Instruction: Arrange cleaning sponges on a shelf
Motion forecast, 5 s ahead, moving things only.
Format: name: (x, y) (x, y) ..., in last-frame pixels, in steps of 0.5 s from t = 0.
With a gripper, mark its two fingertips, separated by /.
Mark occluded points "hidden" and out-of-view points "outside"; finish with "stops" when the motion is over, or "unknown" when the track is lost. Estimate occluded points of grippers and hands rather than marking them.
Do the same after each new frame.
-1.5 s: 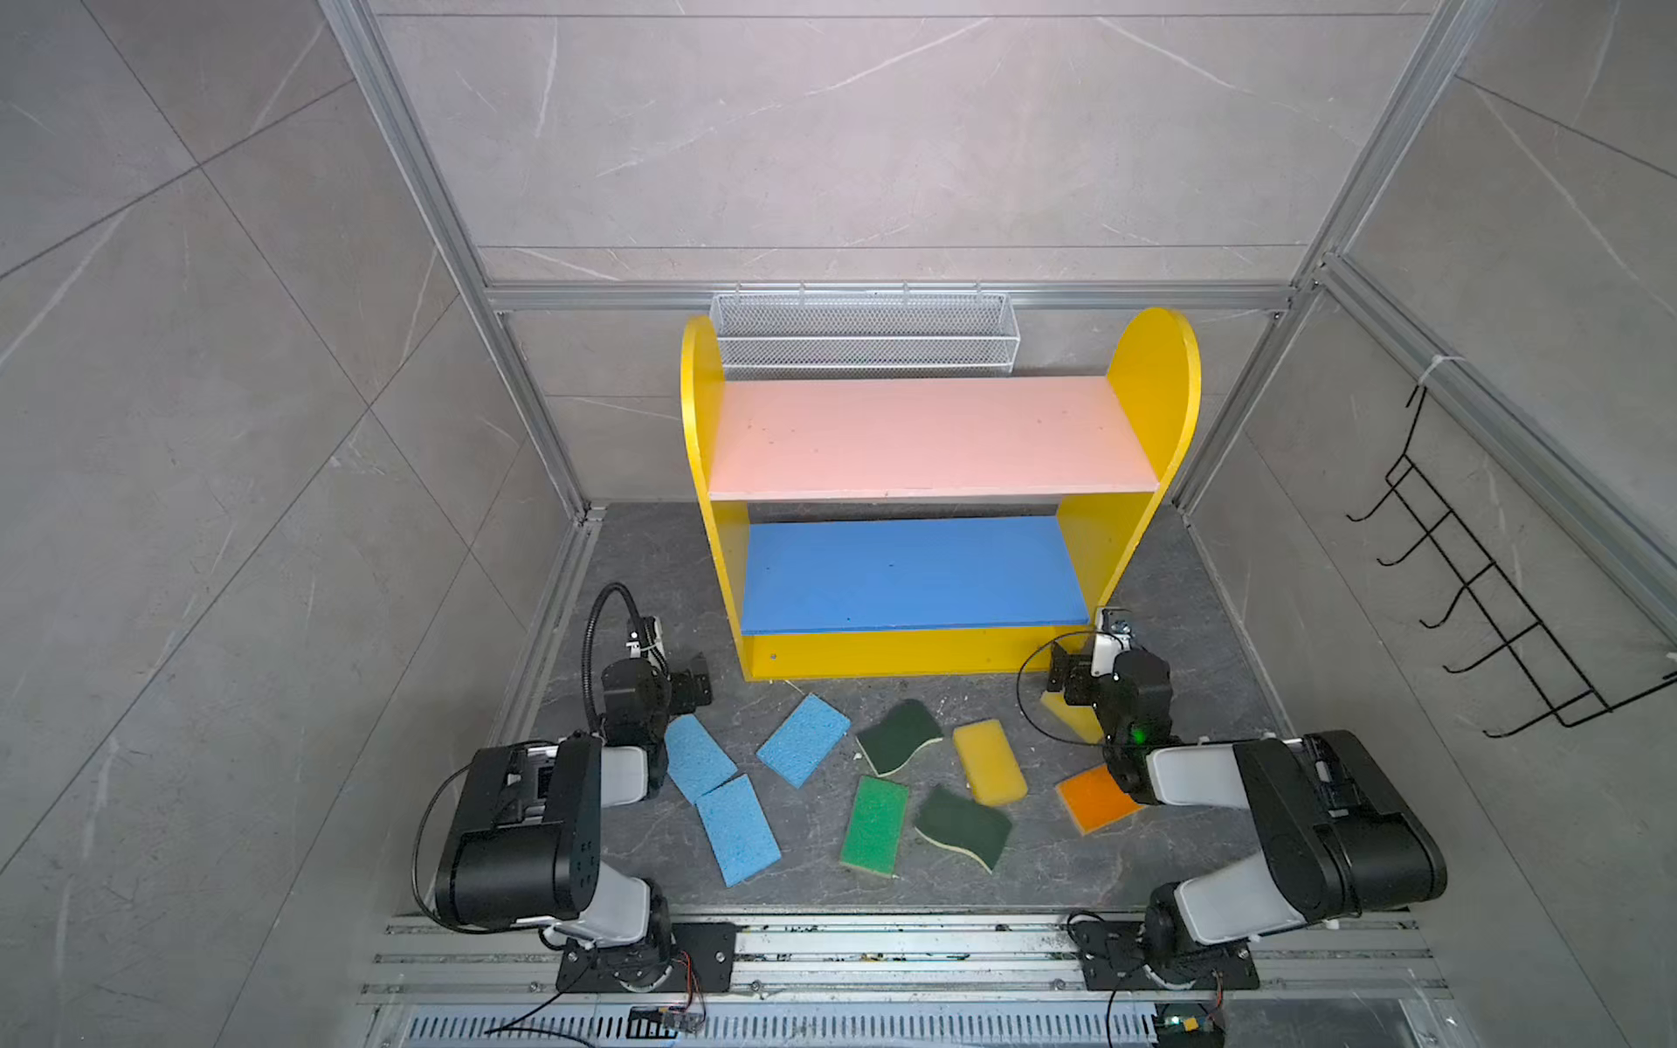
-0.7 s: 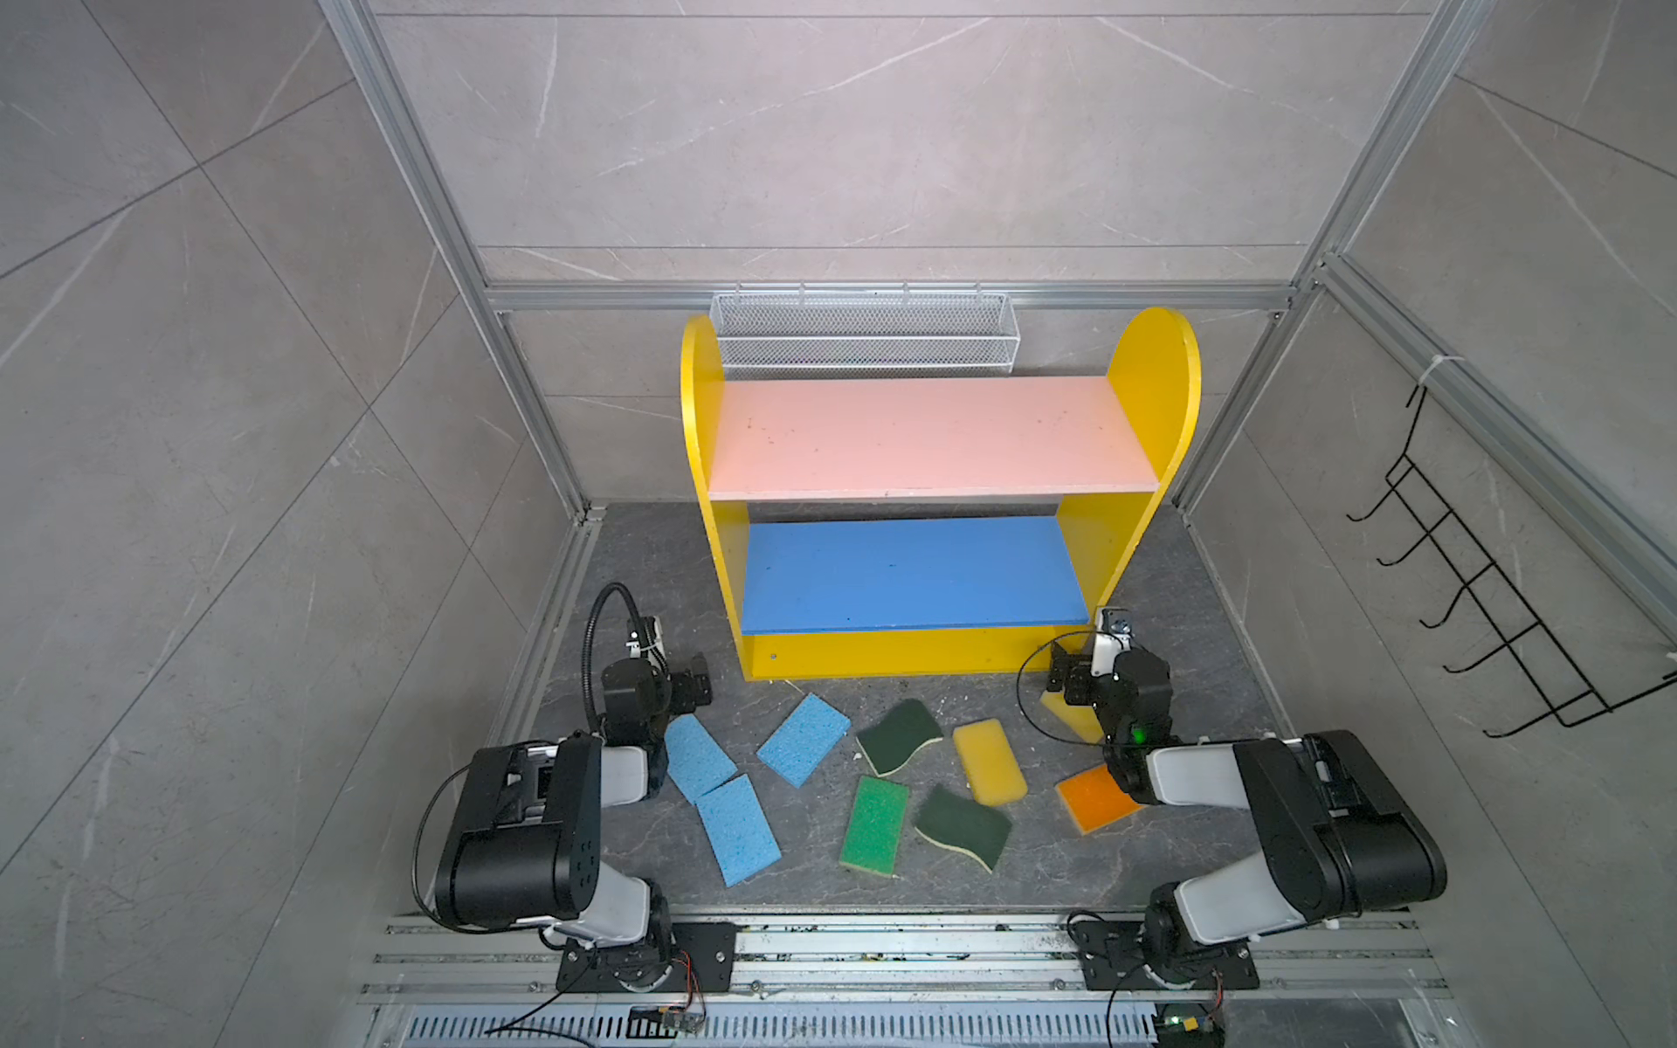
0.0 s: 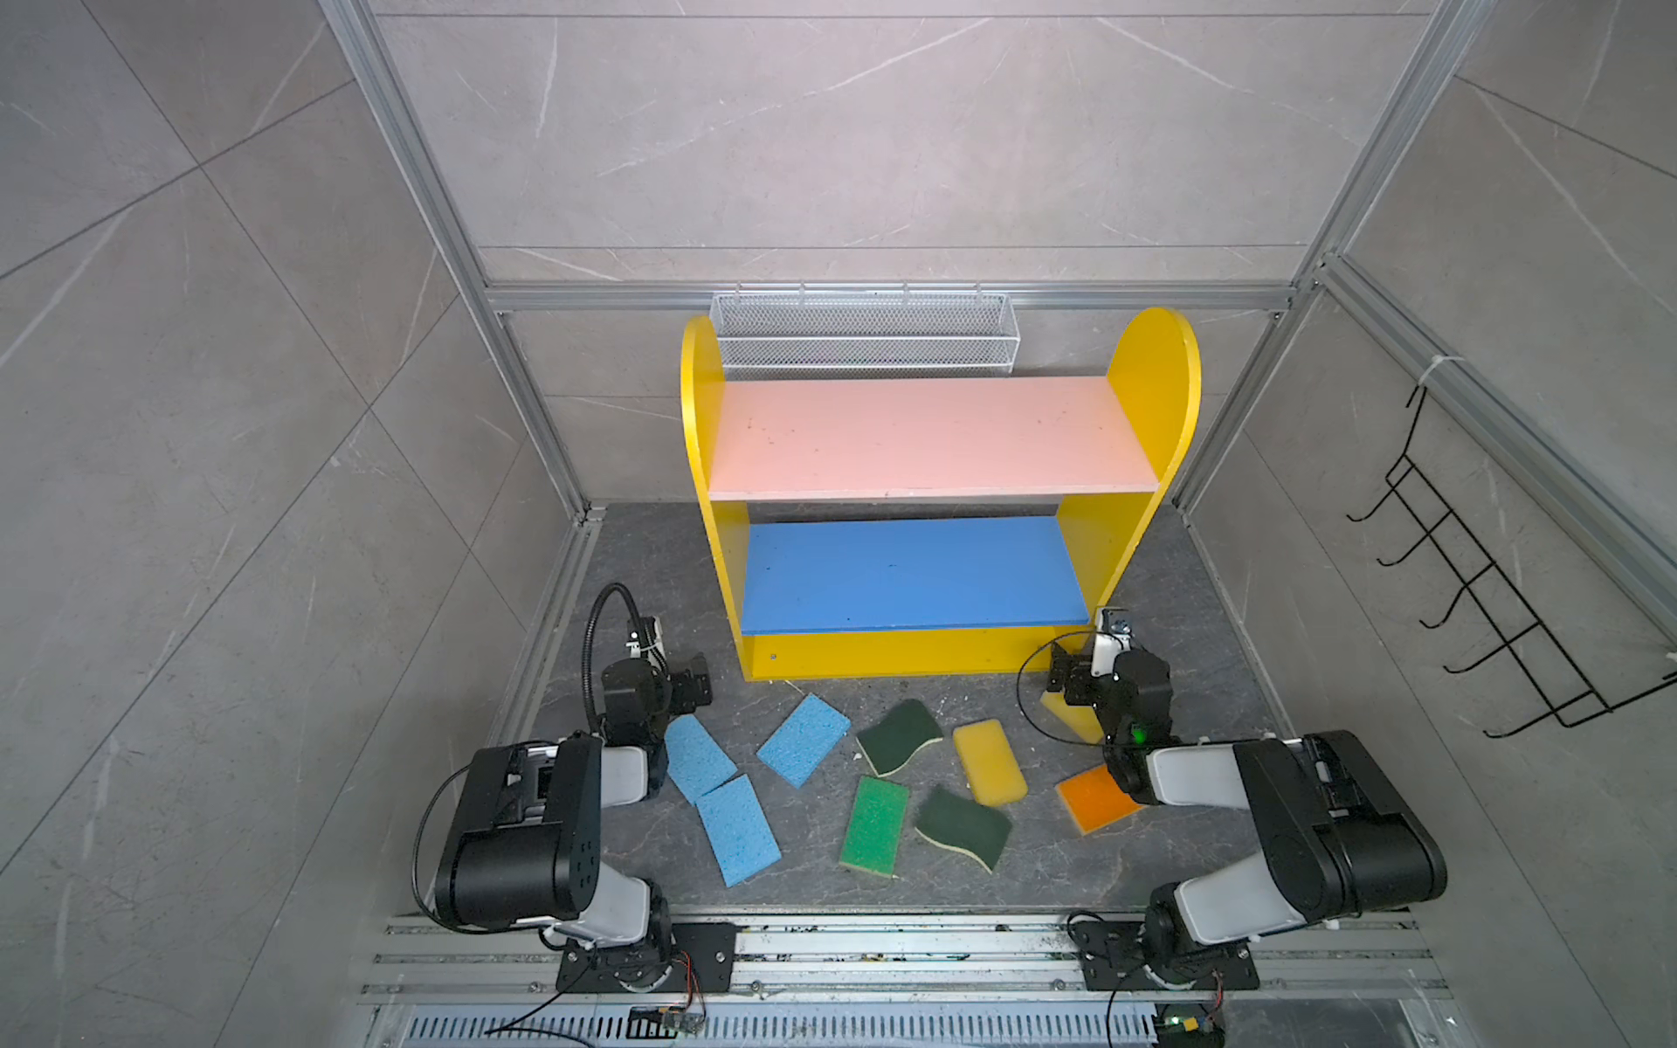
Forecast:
robot's left gripper: (640, 663)/(701, 658) (623, 656)/(687, 647) (606, 649)/(675, 631) (632, 650)/(703, 632) (650, 681)/(718, 662) (664, 696)/(728, 675) (665, 701)/(725, 680) (669, 702)/(726, 681) (671, 702)/(727, 681) (666, 711)/(720, 688) (664, 721)/(718, 697)
robot's right gripper: (1053, 645)/(1116, 645) (1056, 638)/(1118, 638) (1057, 624)/(1120, 626) (1075, 653)/(1139, 664) (1092, 697)/(1156, 719) (1078, 710)/(1141, 733) (1060, 704)/(1123, 723) (1050, 706)/(1108, 722) (1041, 713)/(1091, 731) (1003, 725)/(1051, 736) (1025, 709)/(1095, 718)

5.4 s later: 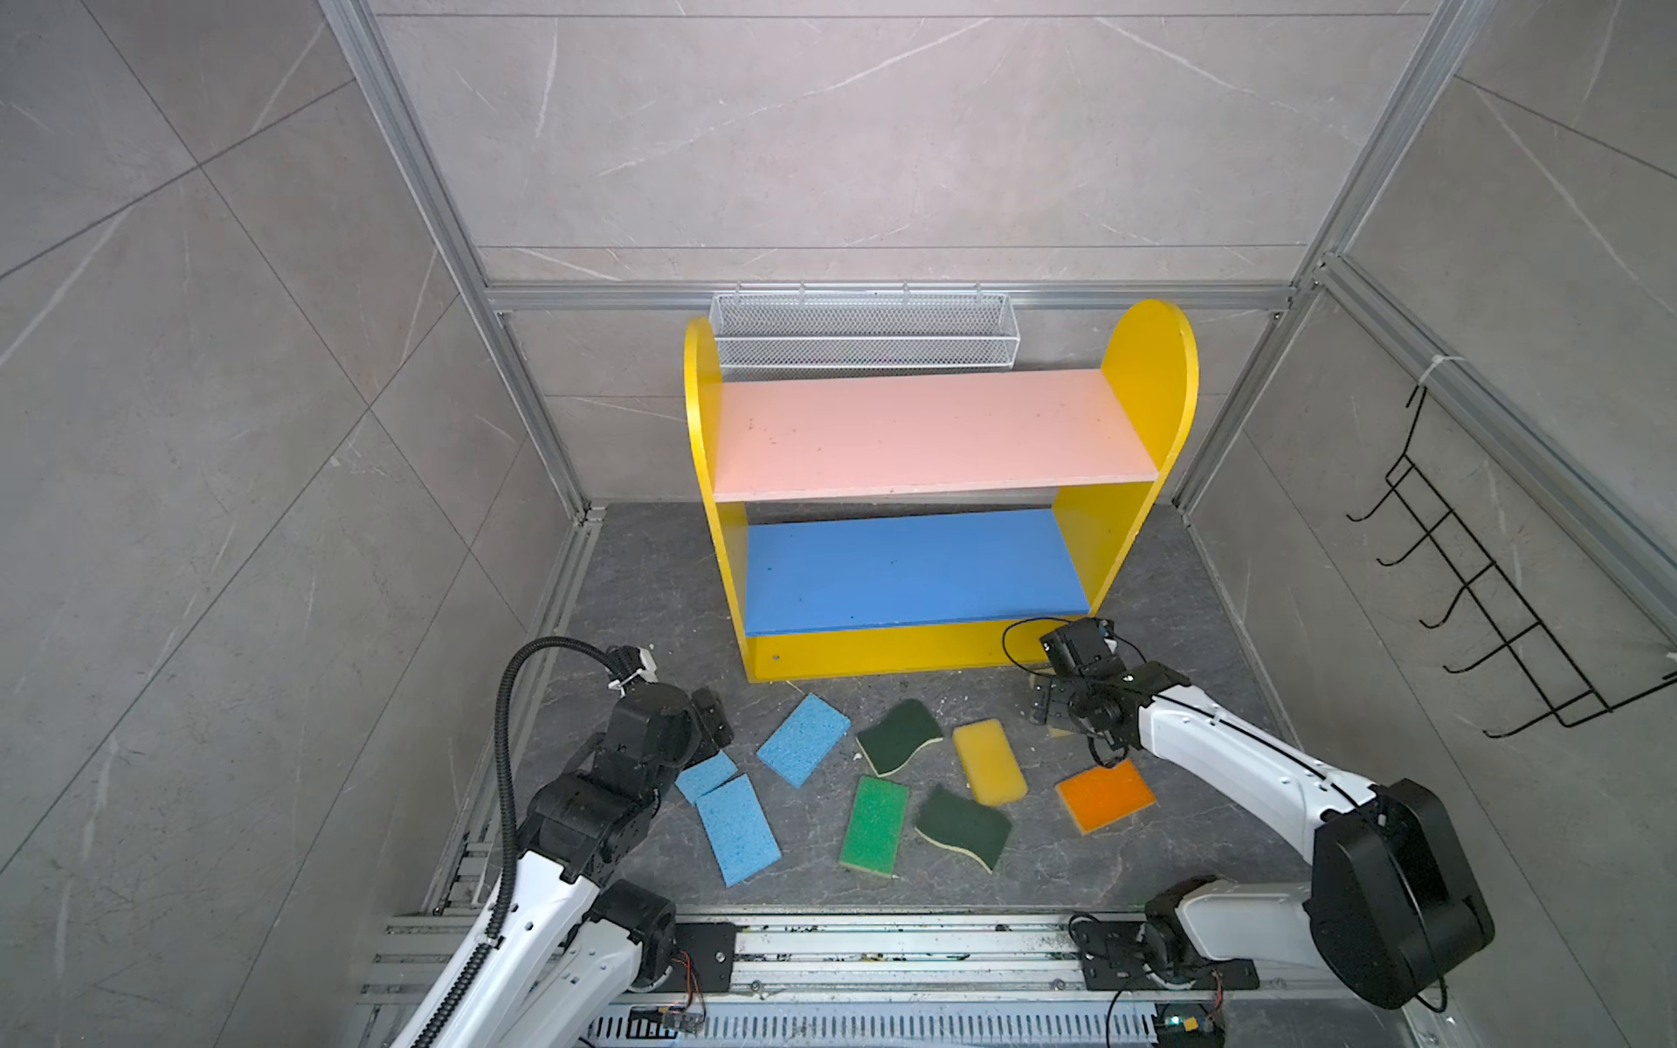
yellow sponge: (1072, 702) (1072, 702) (1072, 702) (1070, 702) (1065, 702) (1062, 702) (1050, 698) (1036, 693) (1022, 687) (959, 660) (927, 545)
robot's left gripper: (664, 725)/(719, 699) (665, 729)/(722, 701) (666, 730)/(722, 702) (663, 732)/(719, 703) (663, 738)/(719, 708) (658, 749)/(714, 716) (654, 750)/(710, 717) (650, 751)/(706, 718) (645, 739)/(702, 707) (637, 733)/(696, 705) (631, 689)/(696, 667)
robot's right gripper: (1046, 702)/(1116, 715) (1037, 706)/(1102, 721) (1029, 719)/(1091, 735) (1017, 725)/(1075, 736) (1030, 708)/(1097, 719) (1033, 707)/(1098, 718) (1023, 708)/(1078, 719) (1035, 717)/(1074, 724) (1012, 731)/(1054, 732) (953, 702)/(1003, 690) (920, 592)/(977, 570)

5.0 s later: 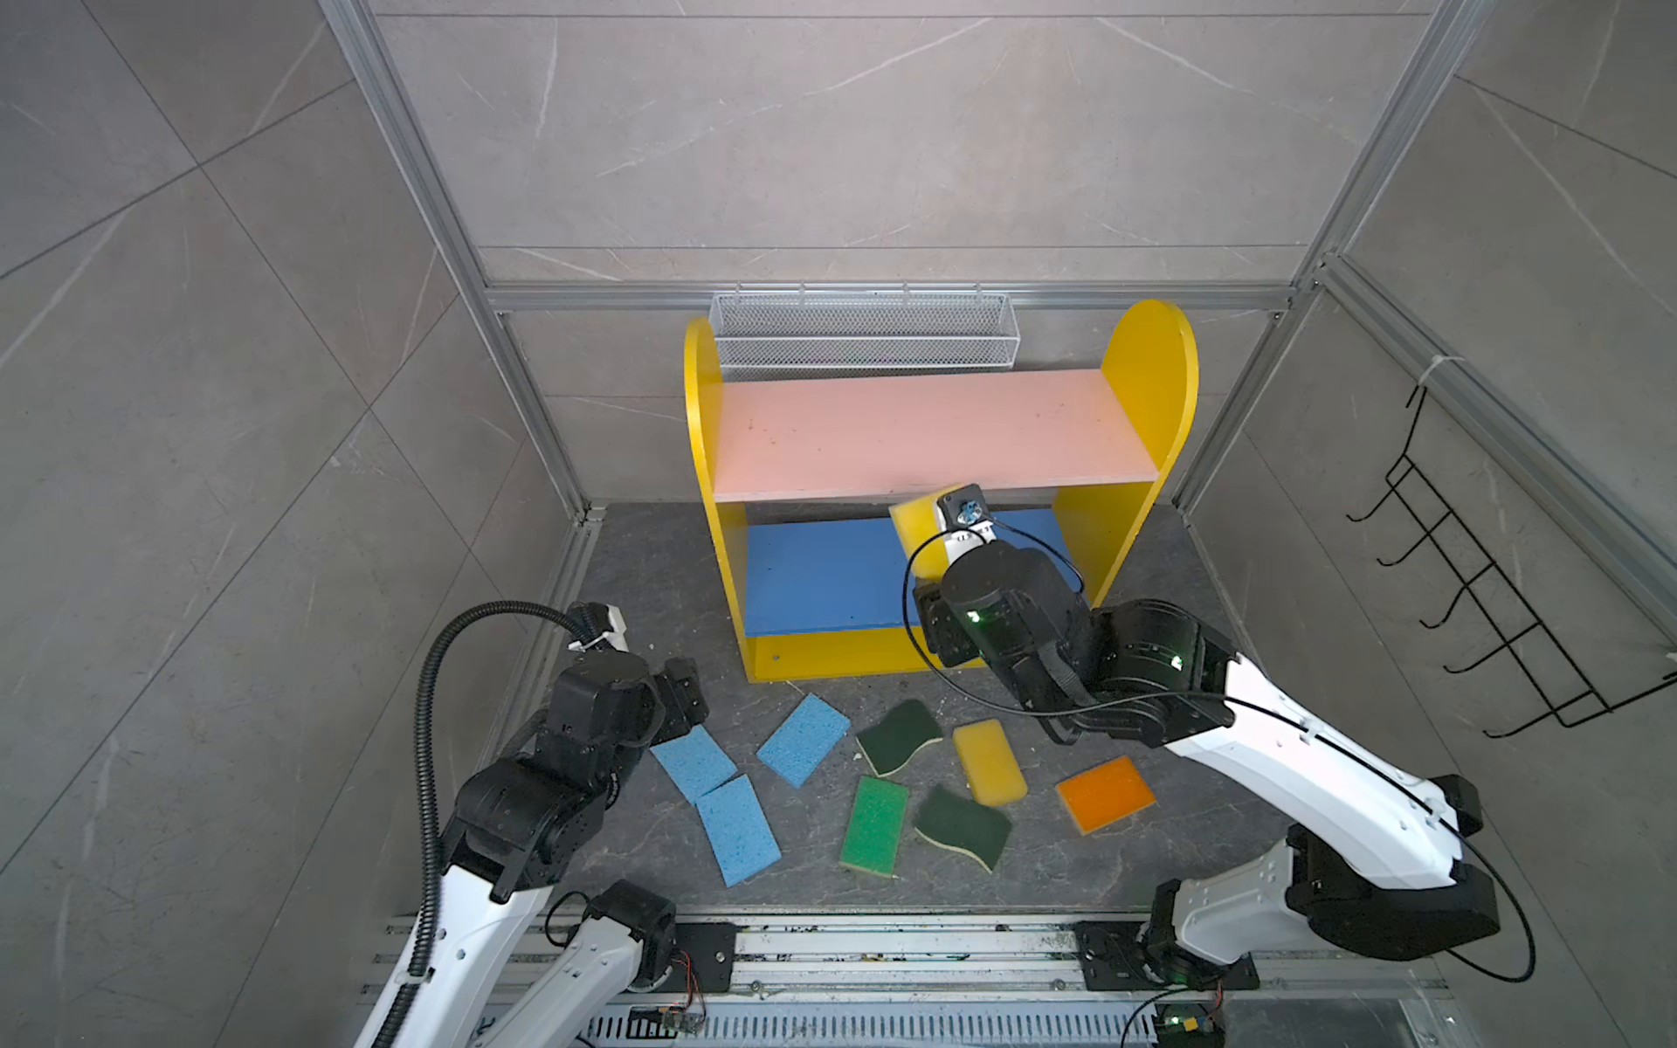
yellow sponge: (925, 537) (976, 410) (1004, 391) (1030, 389) (1049, 392) (1051, 407) stops
robot's left gripper: (631, 687)/(696, 666) (612, 636)/(683, 617) (623, 611)/(696, 595) (627, 610)/(701, 596) (642, 615)/(713, 603) (654, 620)/(723, 608) (647, 627)/(717, 613) (647, 632)/(718, 617) (641, 659)/(712, 644) (650, 704)/(718, 688) (656, 734)/(723, 716)
robot's right gripper: (920, 581)/(978, 559) (961, 451)/(1022, 434) (989, 406)/(1045, 396) (1025, 423)/(1081, 416) (1028, 433)/(1088, 426) (1025, 435)/(1088, 429) (1021, 437)/(1088, 431) (1035, 451)/(1108, 445) (1037, 502)/(1110, 494) (1044, 590)/(1116, 581) (1022, 666)/(1087, 658)

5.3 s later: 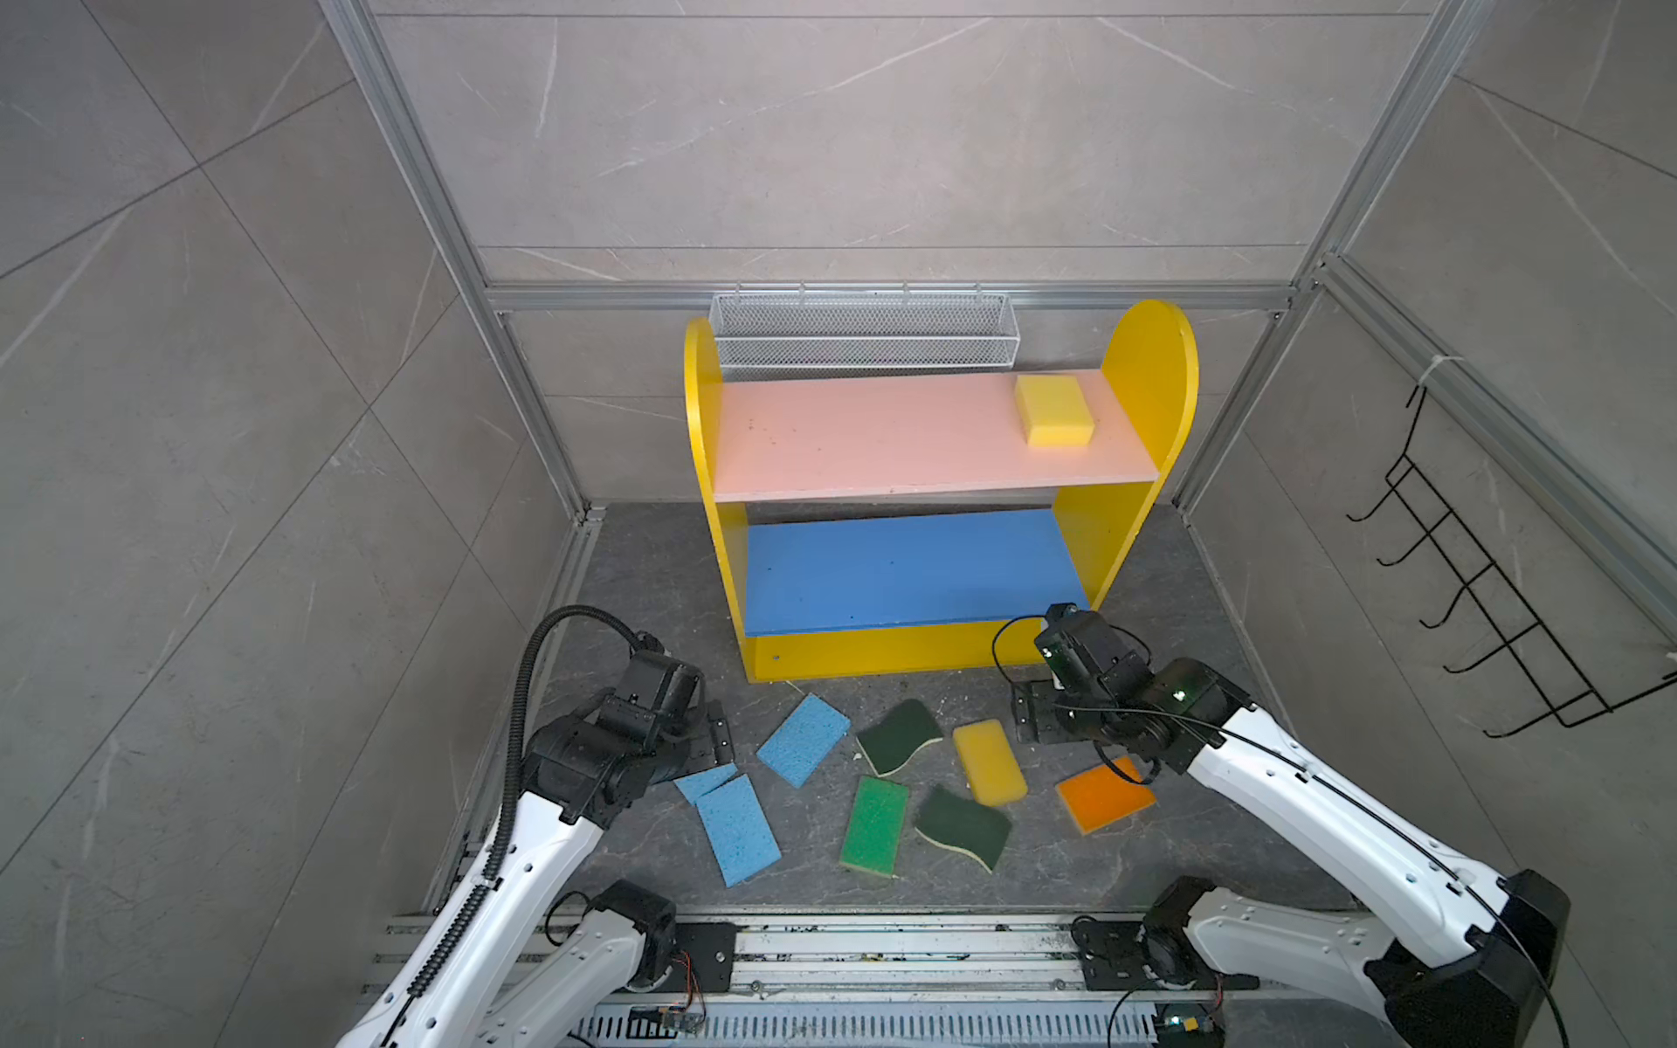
robot's left gripper: (658, 750)/(724, 731) (671, 756)/(734, 737) (679, 757)/(742, 737) (688, 755)/(750, 735) (695, 750)/(755, 730) (699, 750)/(759, 732) stops
robot's right gripper: (1014, 708)/(1077, 701) (982, 762)/(1043, 754) (959, 784)/(1021, 775) (958, 786)/(1021, 776) (956, 771)/(1021, 761) stops

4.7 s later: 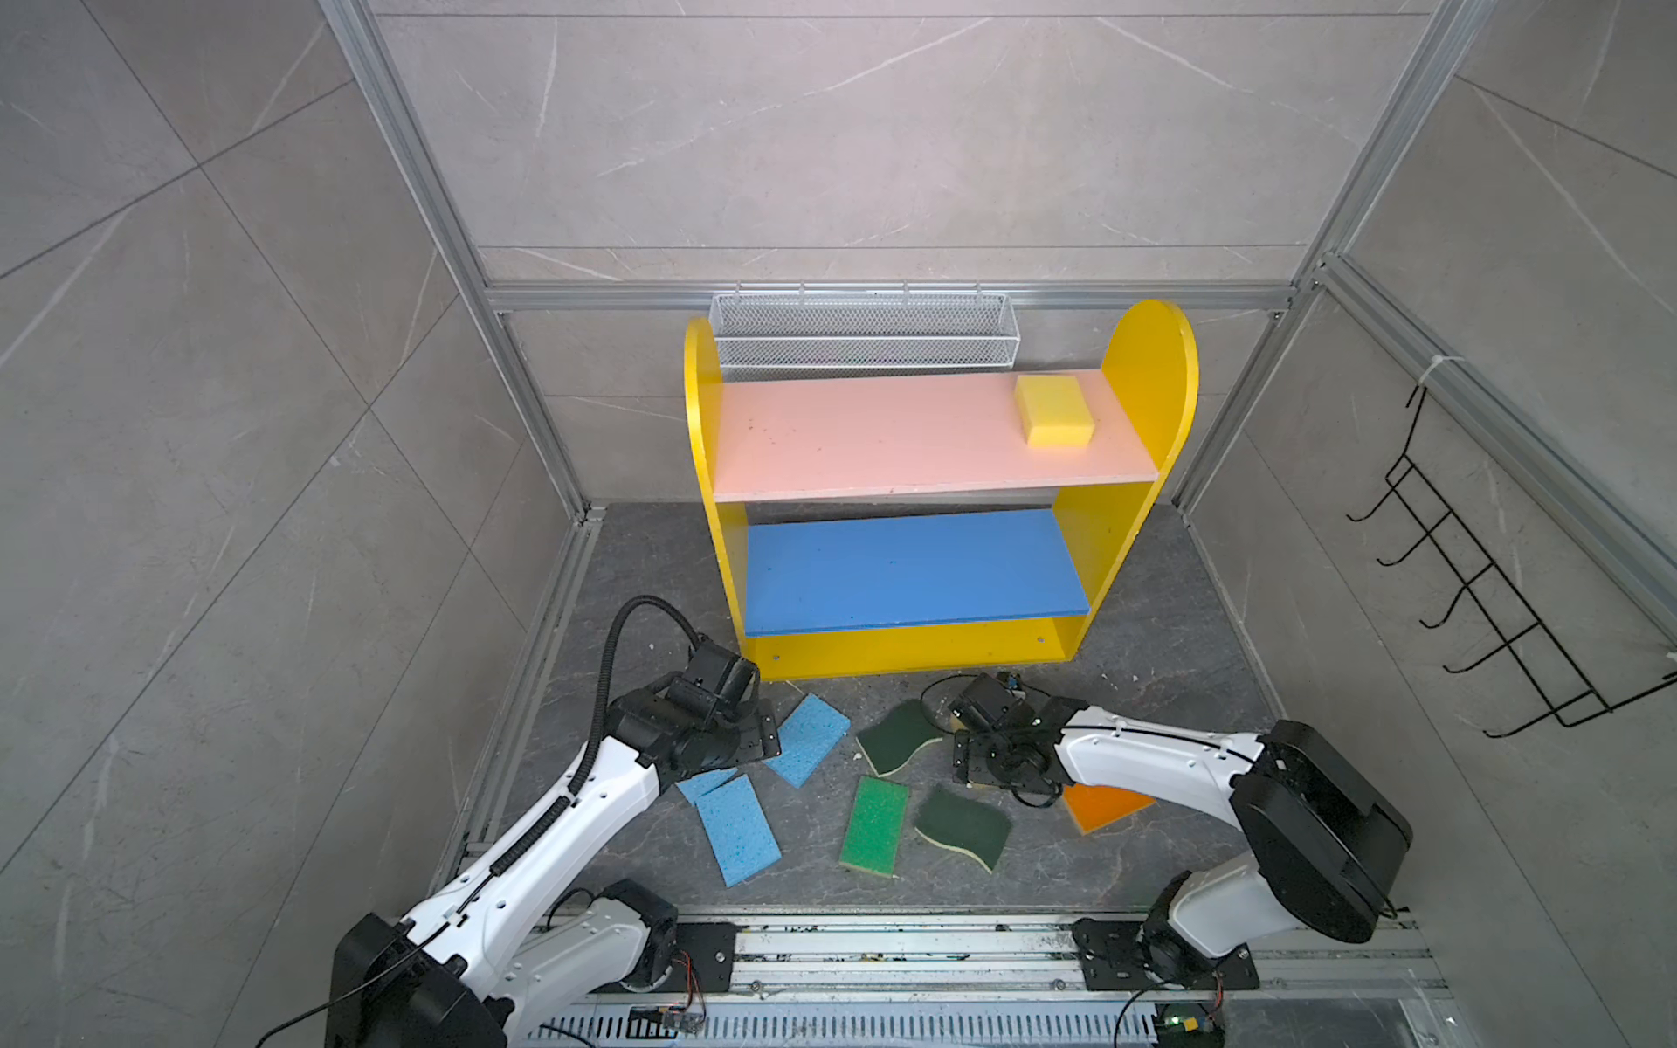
yellow sponge: (980, 749) (978, 746) (973, 746) (962, 744) (954, 686) (932, 611) (907, 528) (915, 434) (922, 401) stops
robot's left gripper: (710, 749)/(771, 733) (707, 747)/(768, 730) (709, 748)/(771, 732) (697, 747)/(760, 730) (682, 746)/(747, 731) (672, 730)/(739, 716) (670, 730)/(737, 716) (675, 718)/(742, 706) (673, 706)/(740, 695) stops
robot's right gripper: (962, 763)/(1021, 771) (961, 763)/(1013, 764) (960, 764)/(1000, 764) (953, 771)/(996, 768) (944, 742)/(990, 734) (915, 652)/(964, 640) (887, 569)/(942, 551) (891, 473)/(950, 459) (899, 439)/(955, 438) stops

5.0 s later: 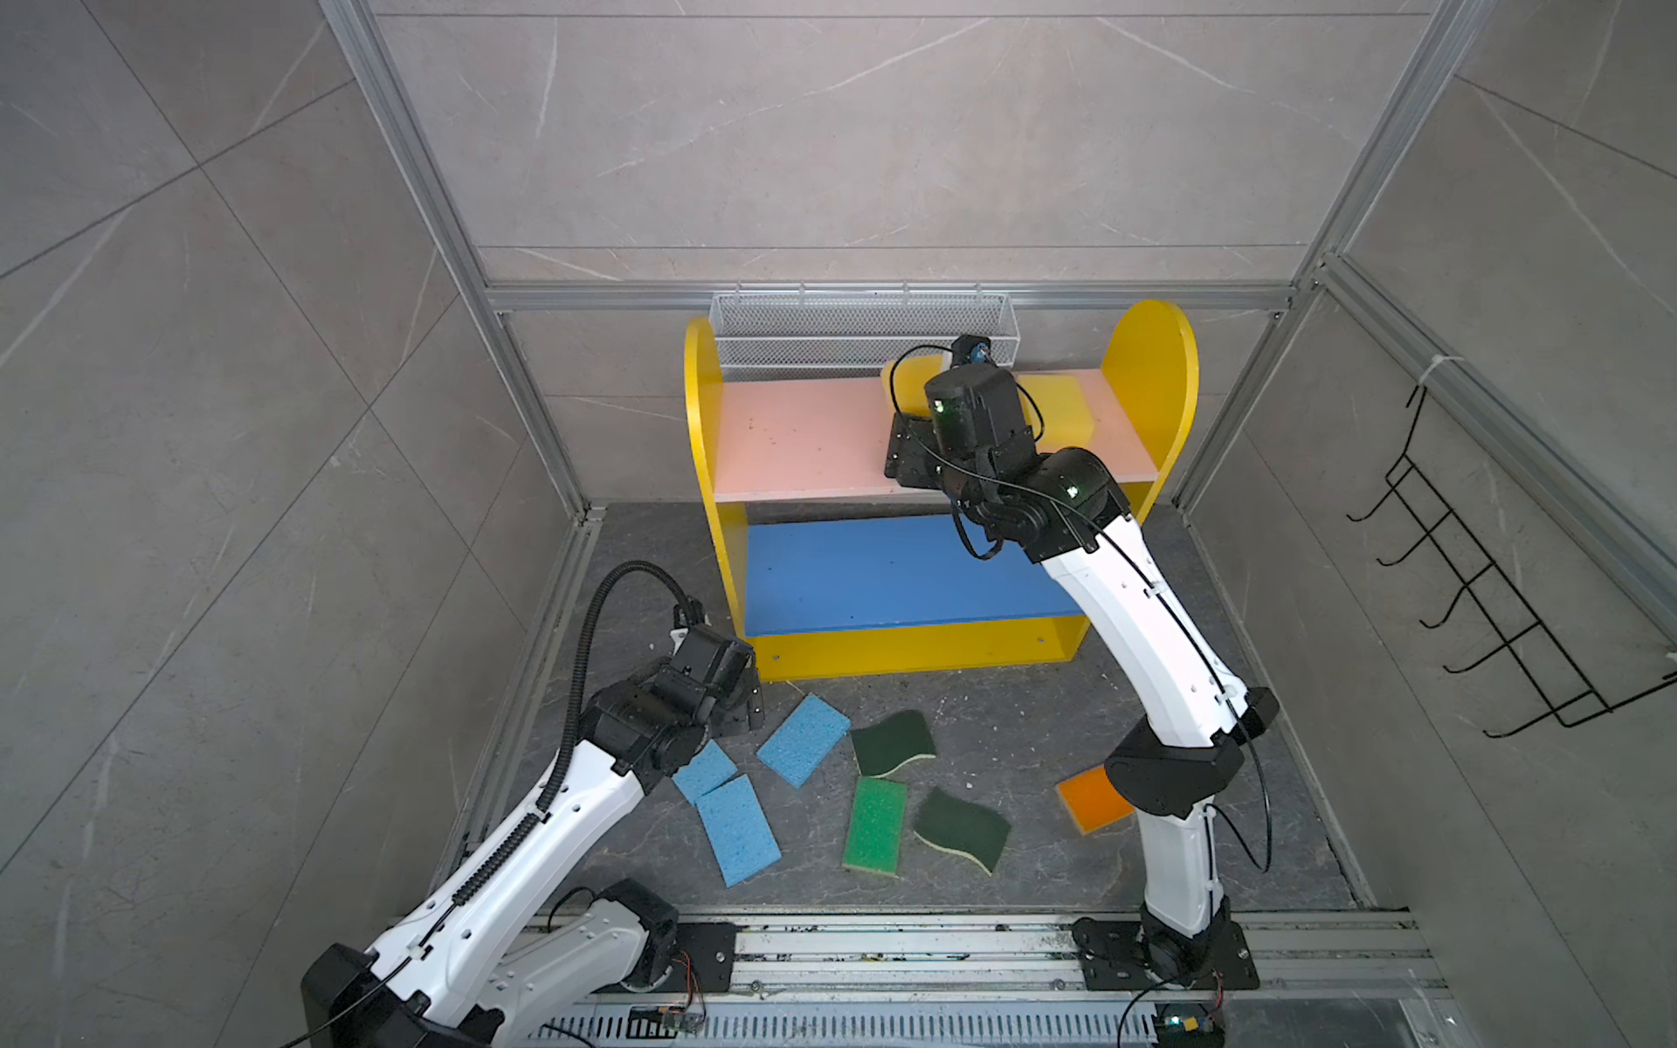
robot's left gripper: (680, 701)/(748, 692) (678, 704)/(747, 695) (674, 704)/(744, 694) (671, 703)/(742, 692) (669, 702)/(739, 691) (668, 703)/(738, 692) (669, 704)/(739, 692) (673, 714)/(741, 704) (718, 746)/(784, 749) (780, 801)/(846, 818) (830, 829)/(899, 844)
robot's right gripper: (895, 430)/(954, 436) (895, 422)/(954, 433) (889, 417)/(955, 430) (887, 423)/(950, 435) (896, 438)/(959, 448) (881, 440)/(943, 443) (878, 452)/(939, 453) (926, 482)/(991, 478) (979, 597)/(1045, 584) (1014, 717)/(1080, 712) (1018, 734)/(1087, 734)

